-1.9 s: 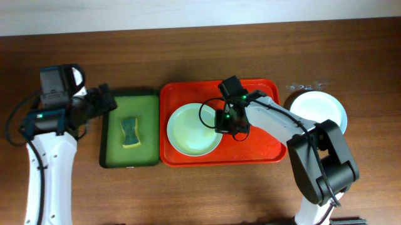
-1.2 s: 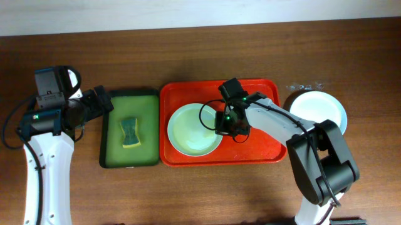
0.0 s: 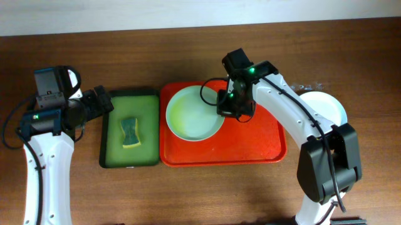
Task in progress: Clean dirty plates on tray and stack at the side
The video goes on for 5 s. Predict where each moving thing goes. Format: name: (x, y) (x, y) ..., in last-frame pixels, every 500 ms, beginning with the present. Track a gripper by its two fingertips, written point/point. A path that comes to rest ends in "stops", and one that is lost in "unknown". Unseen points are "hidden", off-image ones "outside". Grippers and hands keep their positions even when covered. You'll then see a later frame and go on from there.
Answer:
pale green plate: (195, 113) (154, 114) (130, 89) (133, 82) (162, 92) (289, 99) (317, 106) (318, 113) (320, 119) stops
robot's right gripper: (223, 115)/(223, 115) (183, 111)/(183, 111) (155, 87)/(156, 87) (153, 79)/(153, 79) (185, 89)/(185, 89) (323, 100)/(323, 100) (336, 126)/(353, 141) (274, 118)/(299, 126) (273, 119)/(298, 126) (273, 119)/(298, 126) (268, 127)/(302, 112)

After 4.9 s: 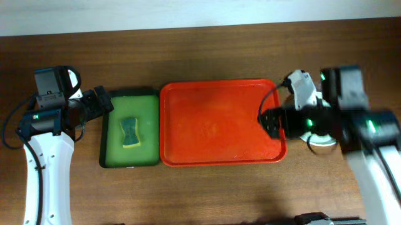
robot's left gripper: (74, 112)/(106, 98) (74, 112)/(106, 98) (74, 112)/(106, 98) (74, 112)/(106, 98) (74, 112)/(106, 98) (64, 110)/(99, 95) (66, 109)/(105, 97) (63, 139)/(107, 142) (98, 134)/(133, 136) (110, 143)/(143, 144) (110, 143)/(143, 144)
robot's right gripper: (259, 118)/(289, 111) (309, 210)/(358, 183) (263, 142)/(299, 123) (258, 147)/(288, 130) stops

